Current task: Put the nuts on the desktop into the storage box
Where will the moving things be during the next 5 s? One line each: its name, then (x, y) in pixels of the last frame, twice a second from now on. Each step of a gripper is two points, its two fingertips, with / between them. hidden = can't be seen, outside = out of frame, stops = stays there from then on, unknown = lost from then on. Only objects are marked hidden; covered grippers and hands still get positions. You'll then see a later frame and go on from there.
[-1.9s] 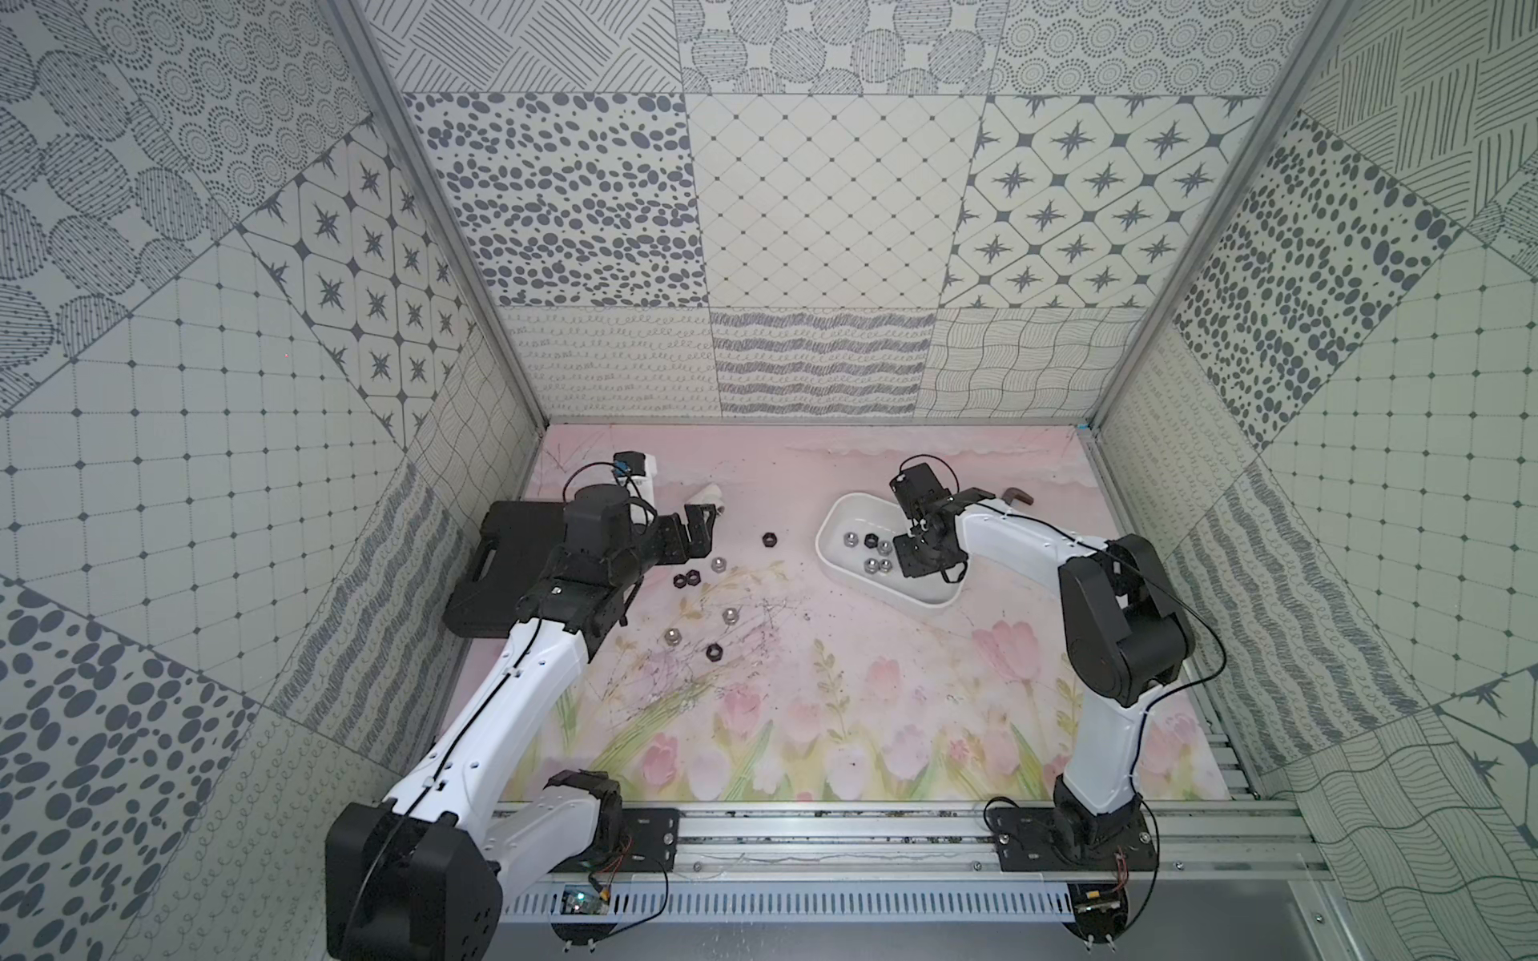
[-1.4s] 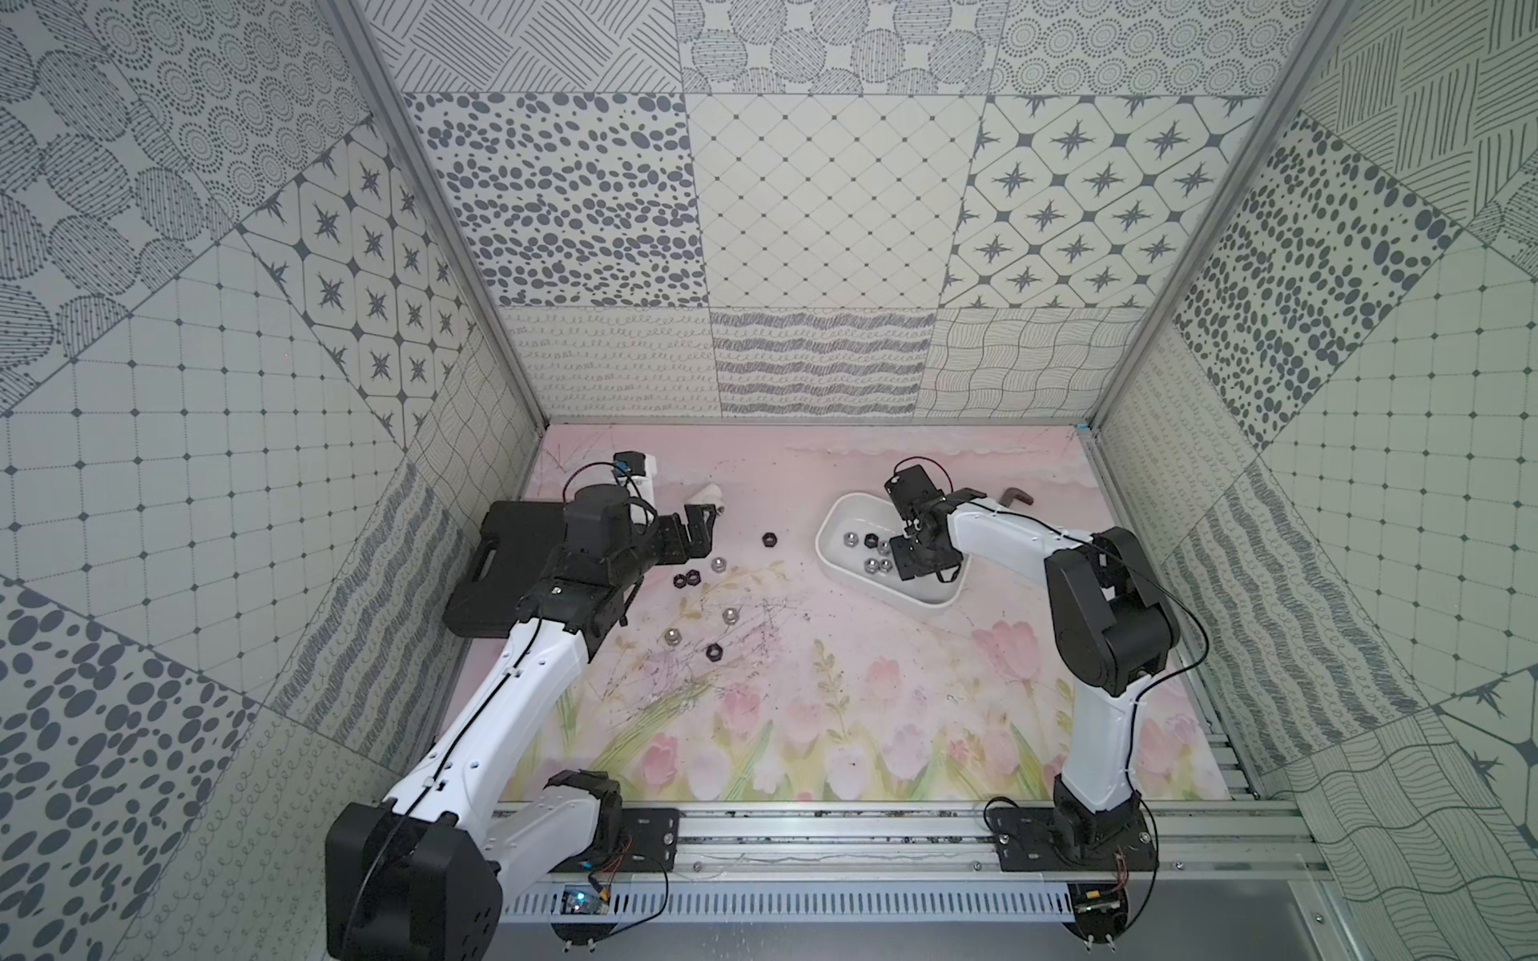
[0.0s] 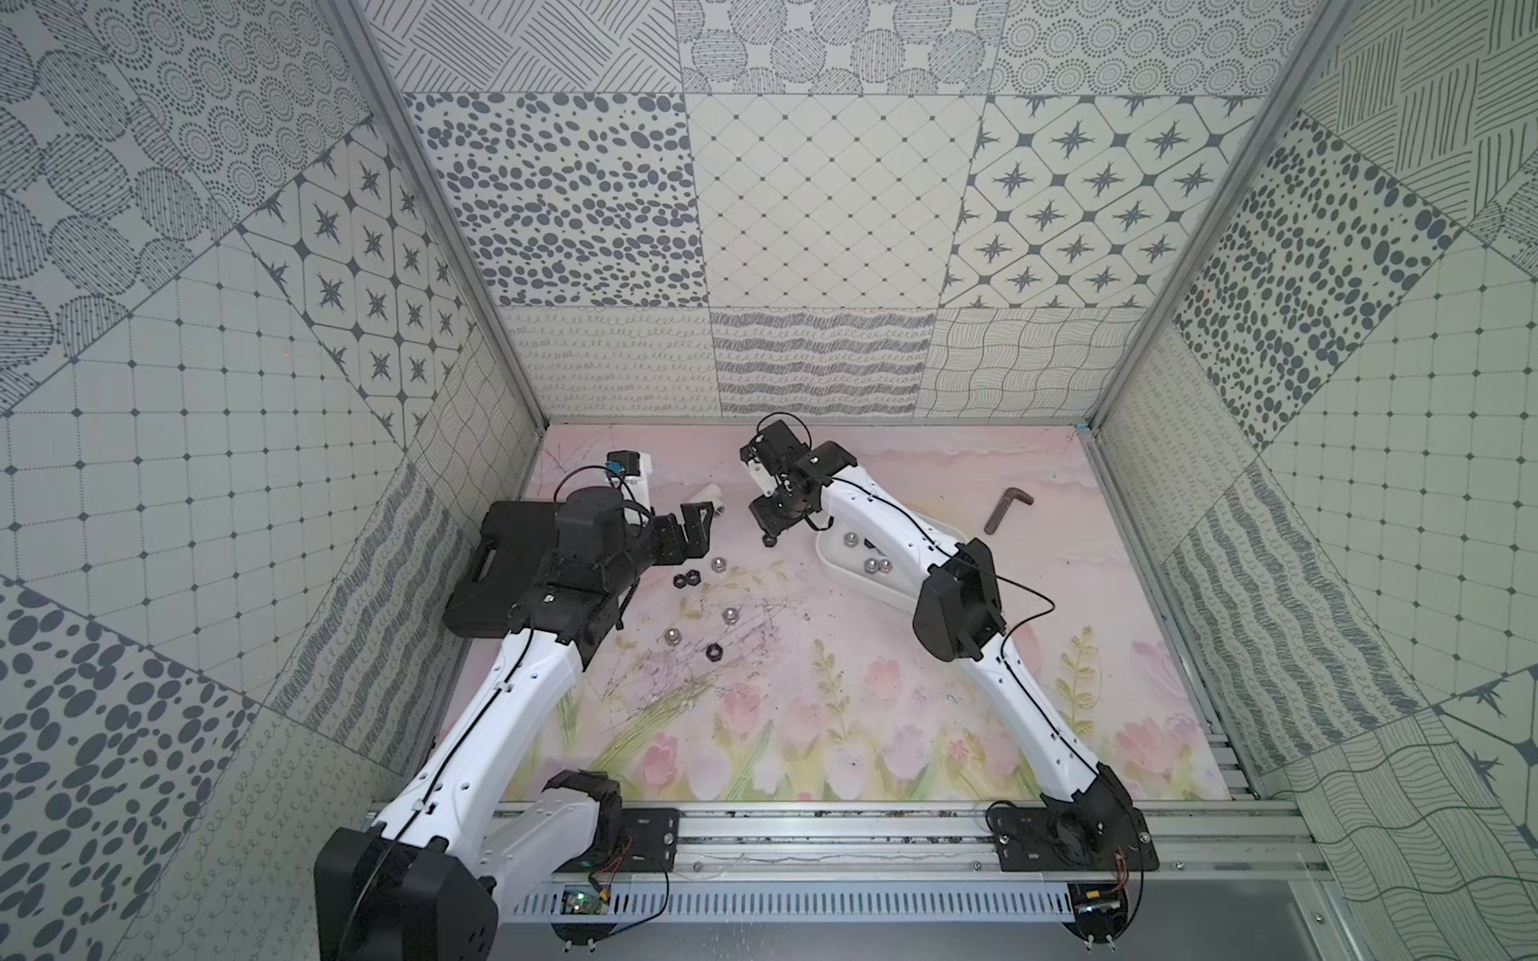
right gripper: (771, 533)/(762, 519) (771, 545)/(762, 531) (771, 545)/(764, 533) (771, 544)/(764, 533) (775, 535)/(768, 525) (842, 546)/(836, 535) (893, 551)/(888, 539) (896, 550)/(891, 538) (894, 552)/(889, 538) (831, 553)/(825, 538) (775, 578)/(767, 565)

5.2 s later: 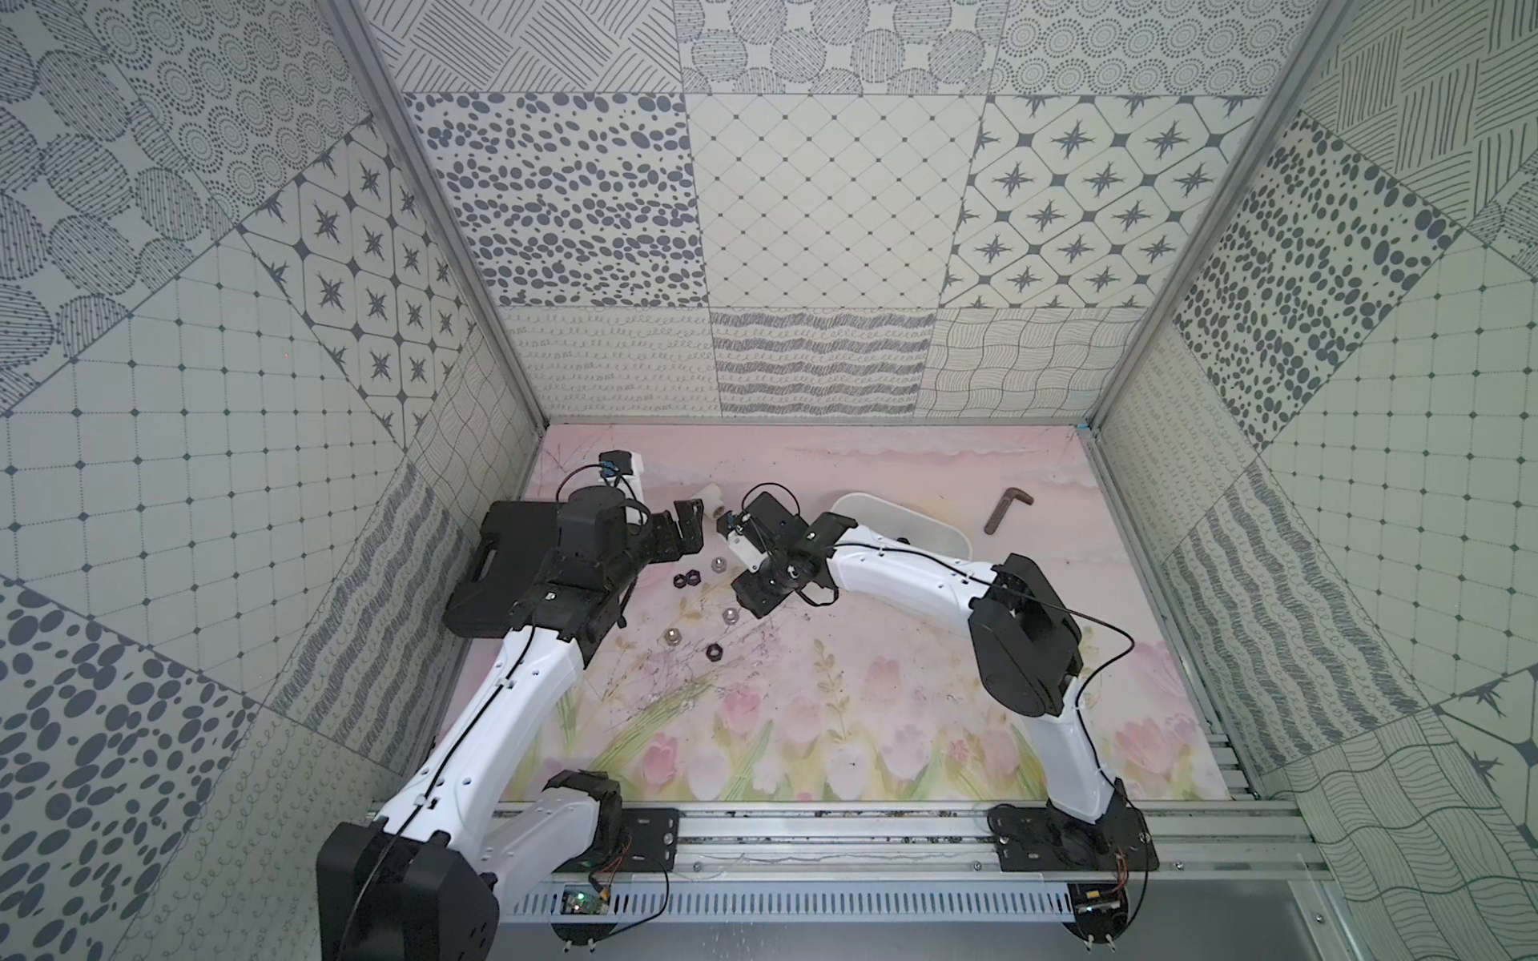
silver nut: (731, 613) hidden hidden hidden hidden hidden hidden hidden hidden (920, 555) (920, 555)
right gripper: (757, 608)/(747, 596) (735, 629)/(726, 617) (733, 622)/(726, 610) (768, 604)/(762, 592) (855, 557)/(852, 545) (911, 560)/(909, 548) (912, 559)/(910, 546) (870, 562)/(866, 547) (777, 619)/(769, 605) (736, 665)/(727, 653) (721, 665)/(712, 653)

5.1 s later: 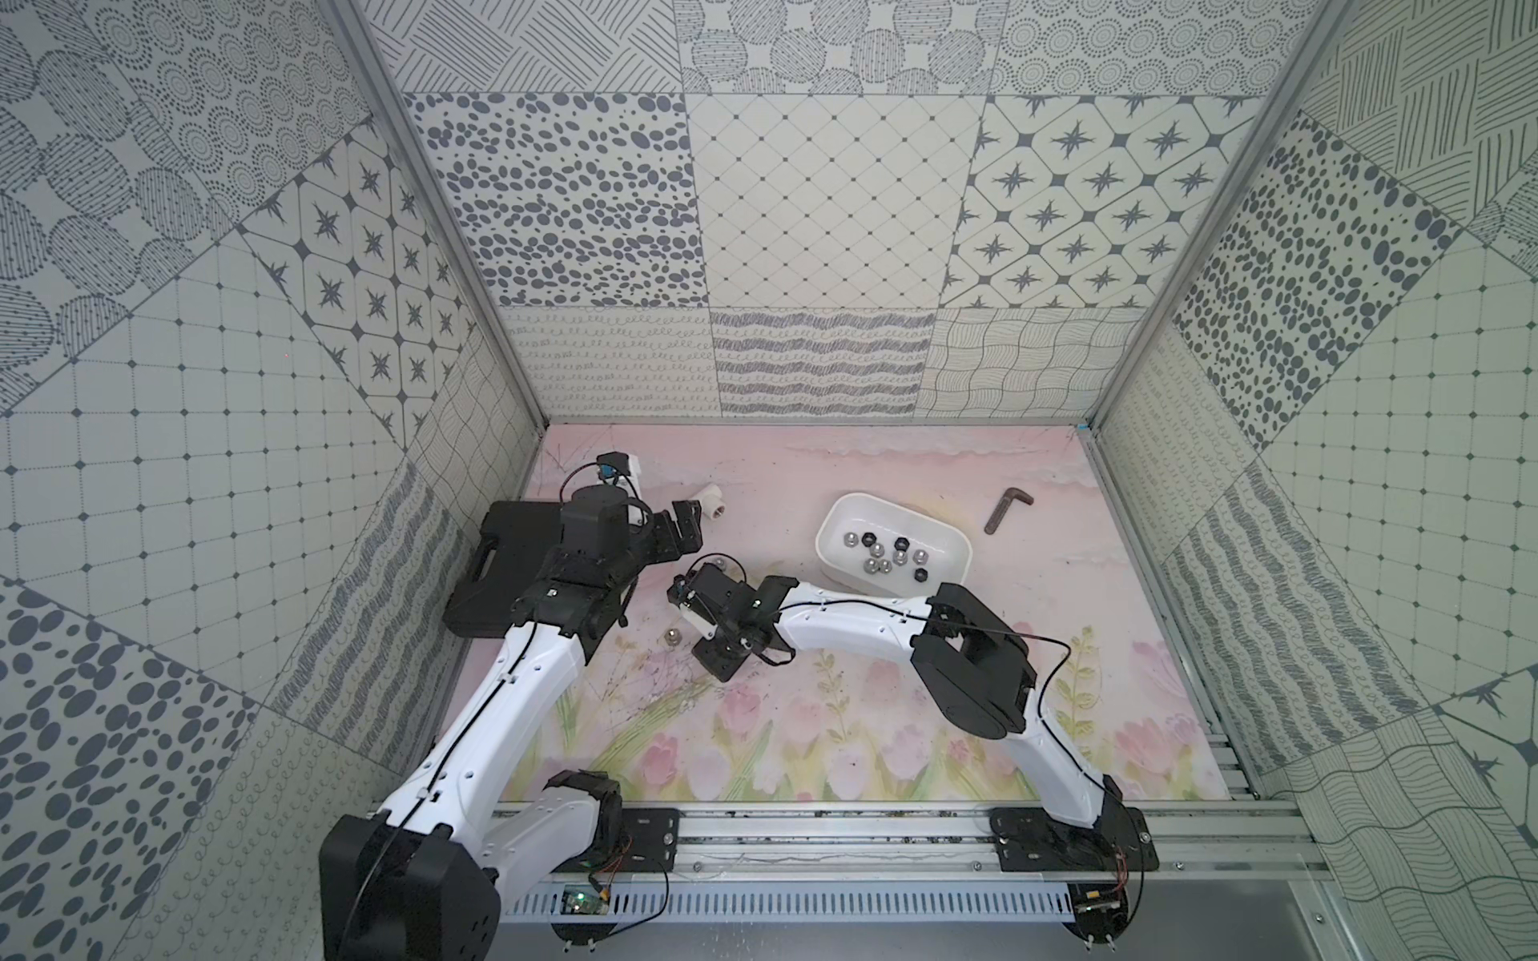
left gripper: (697, 502)/(699, 538) (697, 502)/(699, 538) (695, 500)/(699, 538) (695, 500)/(699, 538) (695, 500)/(699, 538) (695, 500)/(699, 538) (695, 500)/(699, 538) (695, 500)/(699, 538) (675, 494)/(684, 531) (651, 486)/(665, 523) (627, 478)/(646, 514)
right gripper: (719, 665)/(709, 653) (721, 665)/(714, 656) (819, 567)/(815, 555) (882, 543)/(880, 531) (885, 547)/(881, 535) (884, 552)/(879, 540) (888, 566)/(883, 552) (885, 569)/(881, 555) (827, 593)/(821, 579) (756, 622)/(748, 609) (685, 651)/(675, 639)

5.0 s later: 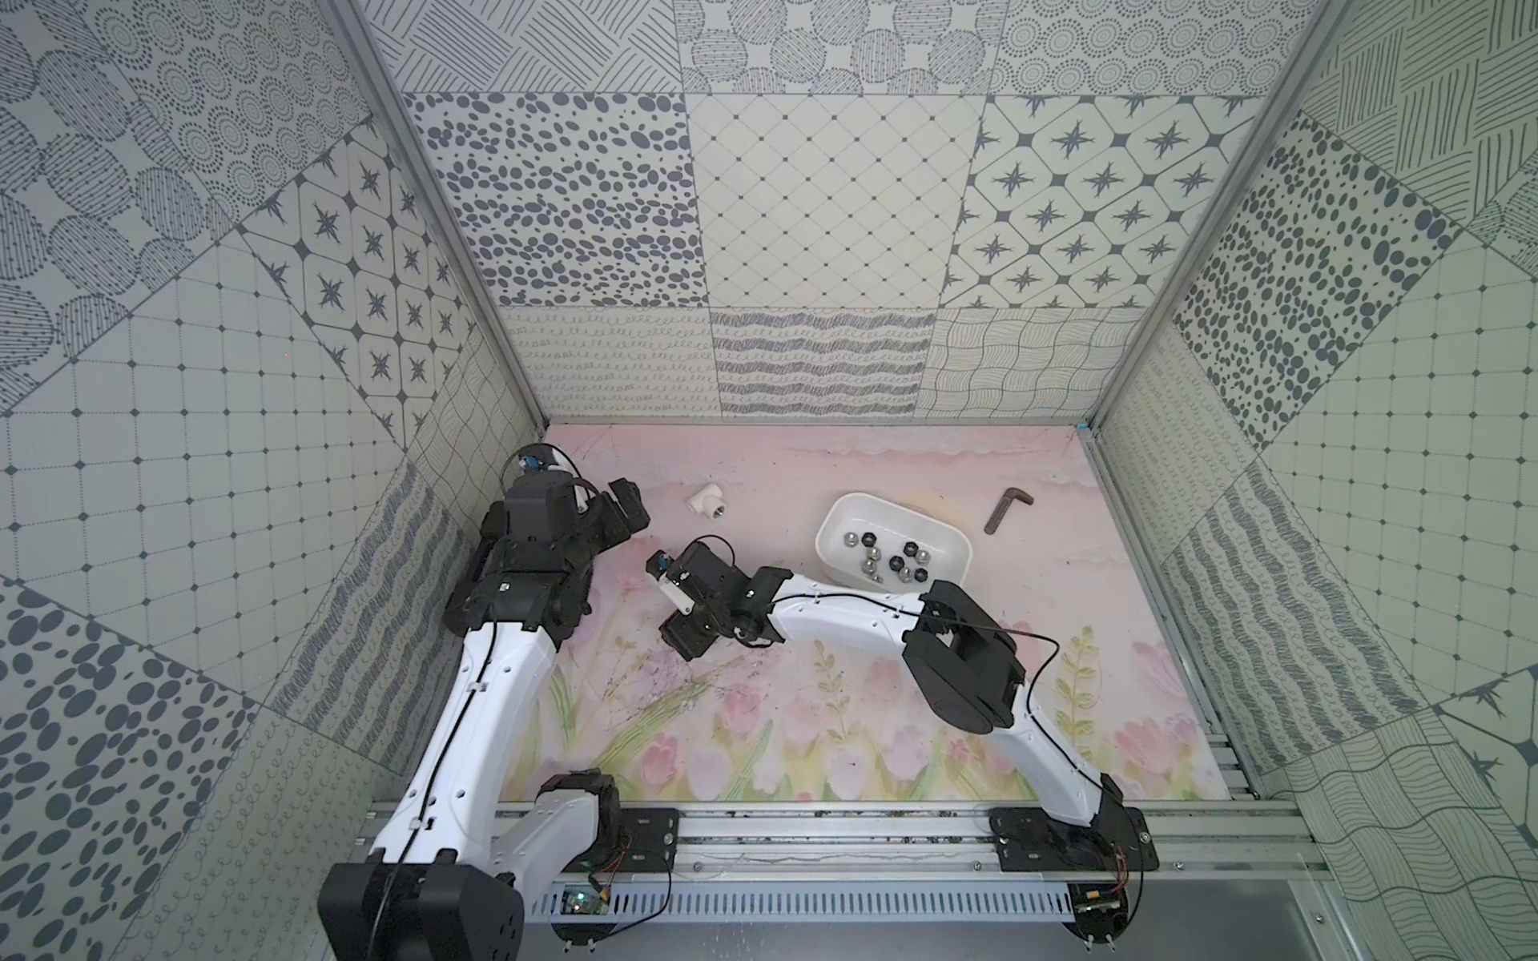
right gripper: (685, 651)/(675, 639) (675, 656)/(666, 644) (693, 662)/(686, 652) (801, 567)/(796, 555) (849, 551)/(844, 539) (876, 560)/(872, 548) (881, 562)/(876, 549) (858, 563)/(852, 548) (763, 567)/(755, 553) (726, 579)/(719, 564) (720, 577)/(712, 563)

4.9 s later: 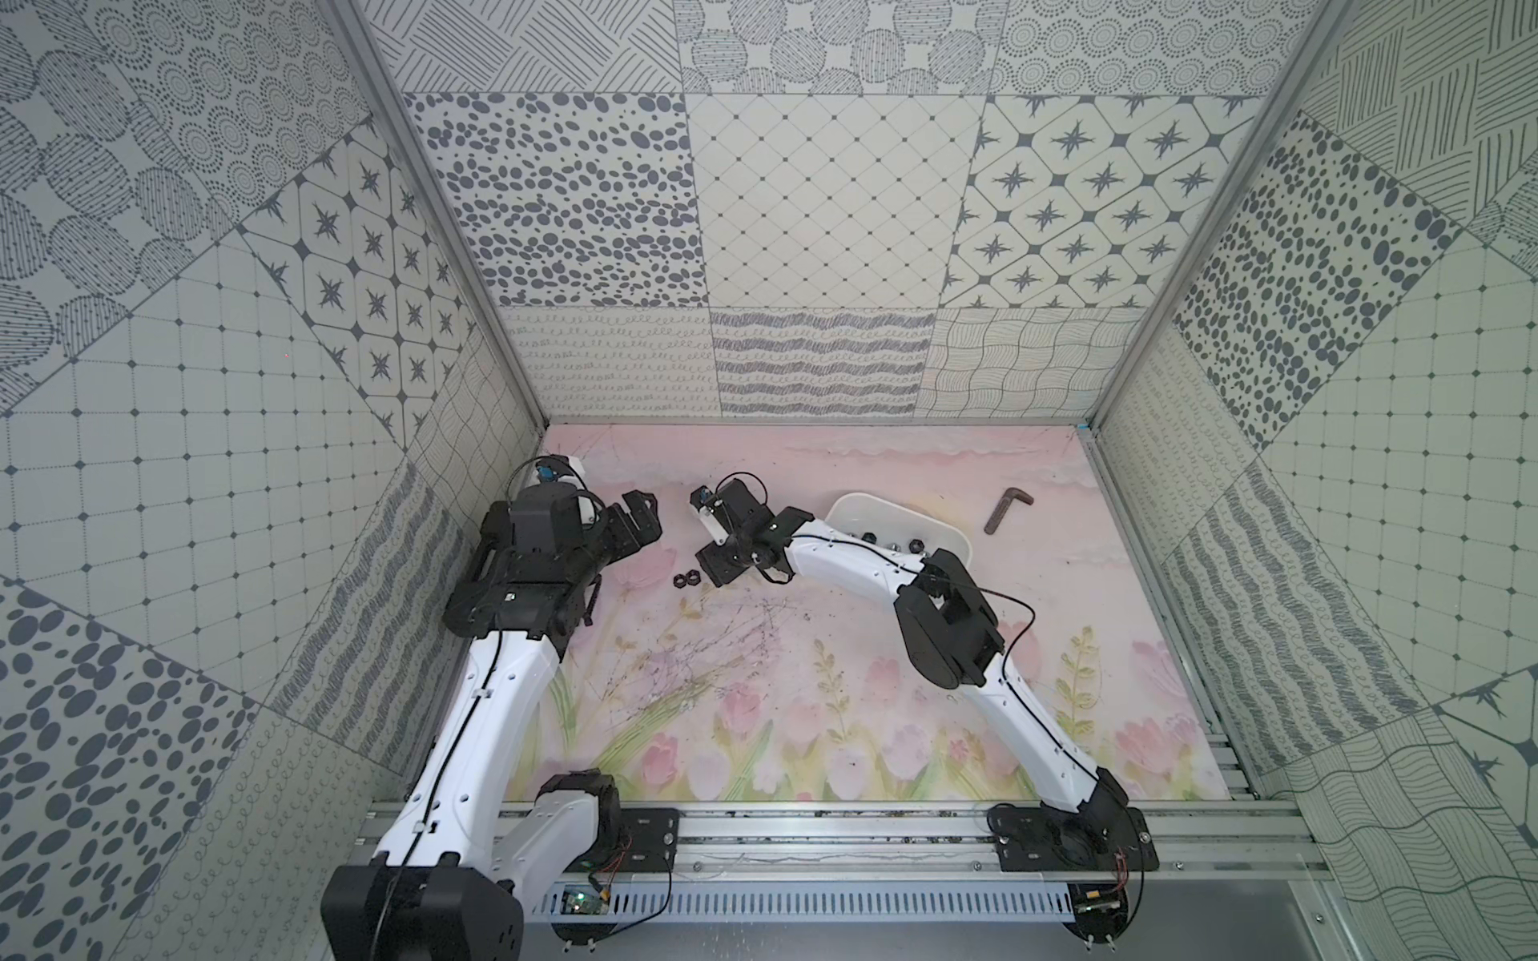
right gripper: (719, 577)/(711, 562) (723, 577)/(716, 567) (747, 577)/(740, 567) (841, 533)/(837, 521) (875, 549)/(871, 537) (877, 553)/(872, 540) (877, 553)/(872, 538) (867, 555)/(862, 540) (791, 553)/(784, 538) (735, 579)/(727, 566) (699, 597)/(690, 585)

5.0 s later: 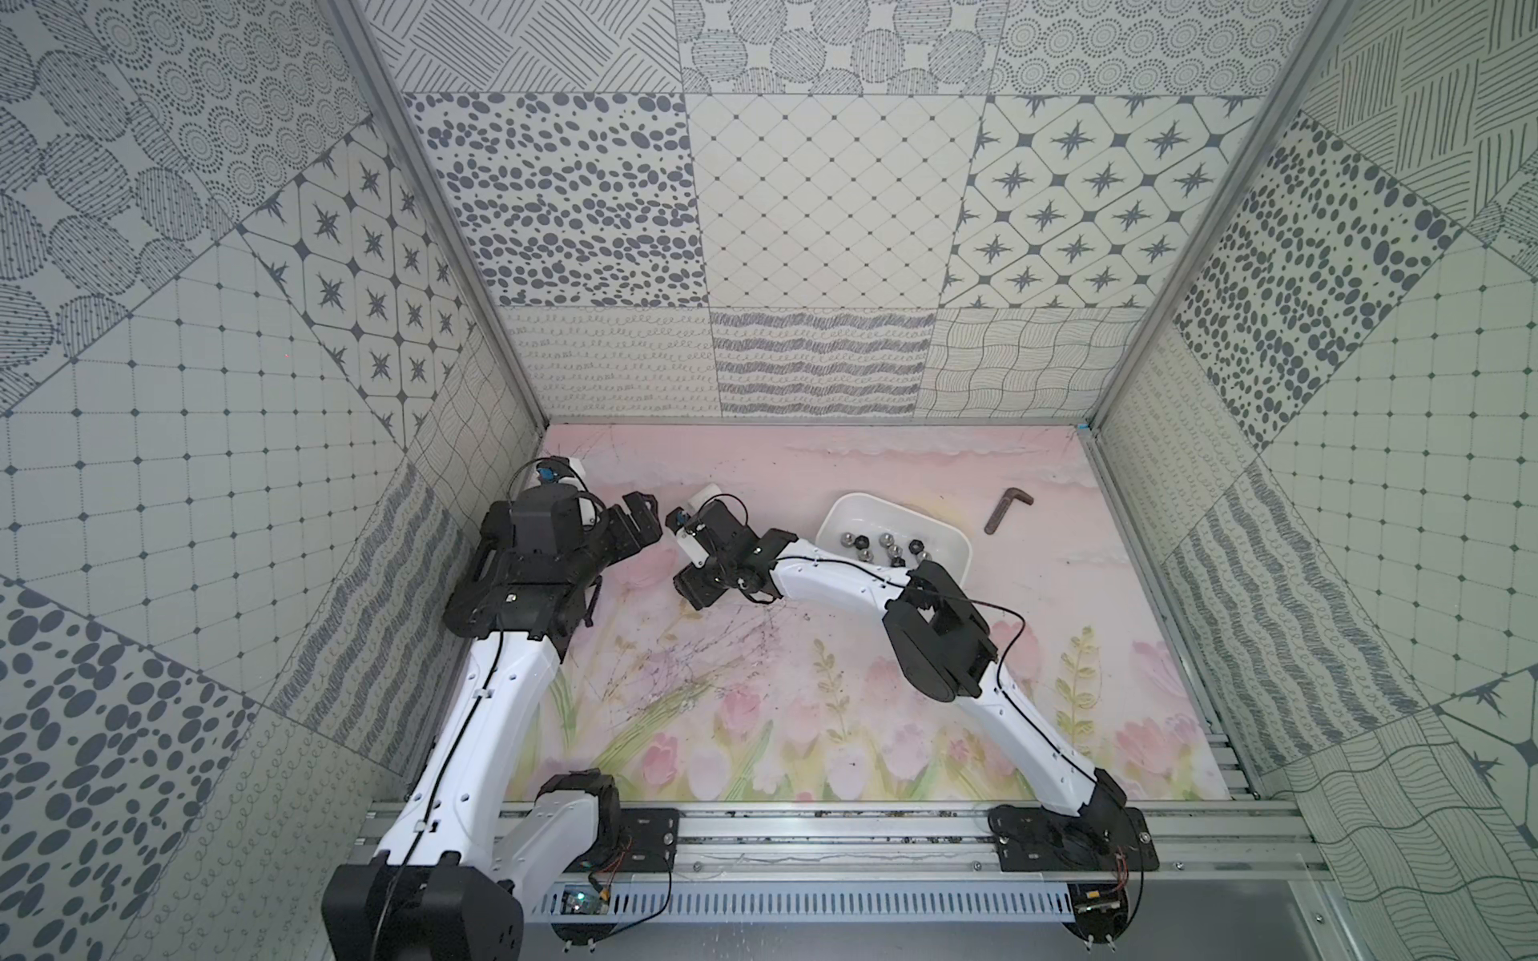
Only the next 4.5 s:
right gripper: (697, 598)/(687, 586) (706, 602)/(697, 590) (721, 607)/(714, 597) (792, 568)/(787, 557) (851, 544)/(846, 532) (858, 552)/(853, 540) (852, 543)/(847, 529) (827, 543)/(820, 529) (720, 593)/(711, 578) (685, 606)/(675, 591)

